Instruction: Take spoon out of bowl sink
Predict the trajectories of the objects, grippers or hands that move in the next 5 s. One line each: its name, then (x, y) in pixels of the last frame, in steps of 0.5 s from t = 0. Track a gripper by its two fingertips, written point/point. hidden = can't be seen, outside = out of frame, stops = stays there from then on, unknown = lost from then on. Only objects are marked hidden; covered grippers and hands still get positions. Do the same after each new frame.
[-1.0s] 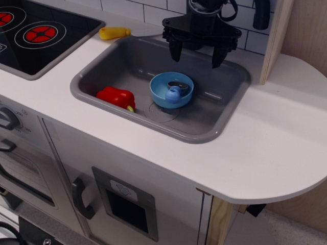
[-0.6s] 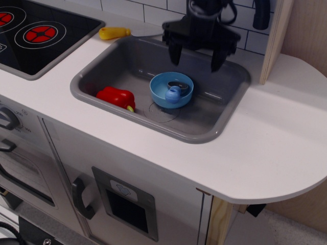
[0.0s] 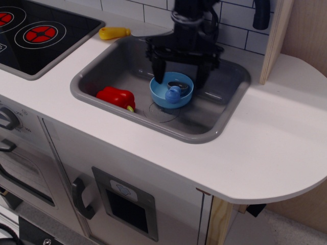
blue-handled gray spoon: (176, 91) (176, 91) (176, 91) (176, 91) (176, 91) (177, 92) (183, 81) (187, 93) (191, 106) (193, 111) (197, 120)
black robot gripper: (159, 83)/(199, 88) (154, 91)/(192, 96) (153, 96)/(190, 101) (156, 100)/(190, 104) (159, 103)/(189, 106) (164, 105)/(185, 107) (170, 93)/(191, 95) (173, 105)/(193, 110) (176, 117)/(195, 125) (176, 120)/(195, 129) (176, 115)/(201, 127)

